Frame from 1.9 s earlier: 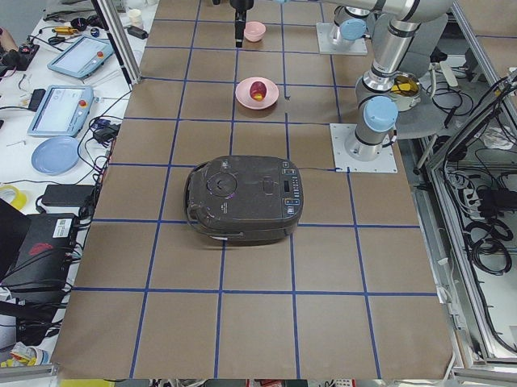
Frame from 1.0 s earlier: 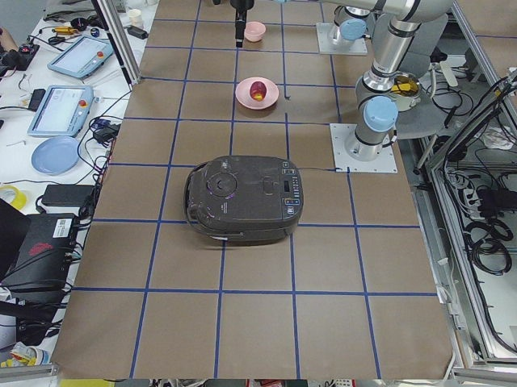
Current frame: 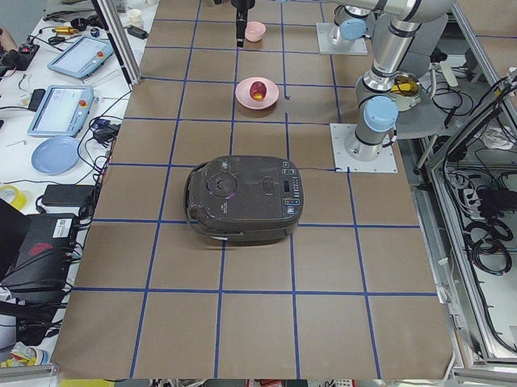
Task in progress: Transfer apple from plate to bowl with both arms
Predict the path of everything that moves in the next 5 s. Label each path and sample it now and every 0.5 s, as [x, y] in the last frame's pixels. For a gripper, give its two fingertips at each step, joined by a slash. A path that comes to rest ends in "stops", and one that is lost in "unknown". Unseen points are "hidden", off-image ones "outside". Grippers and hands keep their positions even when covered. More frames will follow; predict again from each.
red-yellow apple: [258, 90] [258, 90] [258, 90] [258, 90] [258, 90] [258, 90] [258, 90] [258, 90] [257, 89] [251, 80] [245, 72]
robot's left gripper: [240, 48]/[241, 33] [240, 48]/[241, 33] [241, 49]/[242, 33] [241, 49]/[242, 34] [241, 49]/[242, 34] [244, 55]/[244, 41] [253, 75]/[251, 62] [257, 91]/[256, 78] [258, 99]/[257, 86] [256, 97]/[256, 88] [247, 83]/[247, 73]
robot's right gripper: outside outside outside outside outside outside outside [251, 5]/outside [251, 26]/[251, 20] [253, 33]/[253, 29] [252, 30]/[252, 29]

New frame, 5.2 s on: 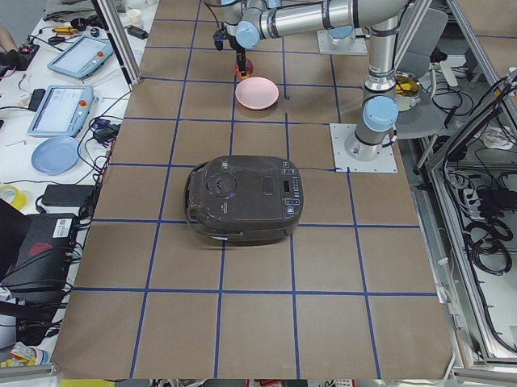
red-yellow apple: [243, 69] [243, 67] [243, 65] [243, 63] [248, 58] [252, 53] [254, 52] [253, 54] stops
robot's left gripper: [244, 78]/[244, 68] [243, 75]/[242, 65] [243, 75]/[242, 65] [244, 72]/[242, 62] [248, 63]/[243, 52] [256, 57]/[251, 48] [258, 63]/[253, 54] [258, 64]/[253, 52] [251, 57]/[246, 43] [254, 48]/[252, 33] [259, 45]/[260, 30]
robot's right gripper: [250, 27]/[250, 27] [246, 38]/[246, 38] [250, 53]/[250, 53] [253, 56]/[253, 54] [243, 41]/[243, 33] [241, 14]/[242, 5] [243, 7]/outside [243, 6]/outside outside outside outside

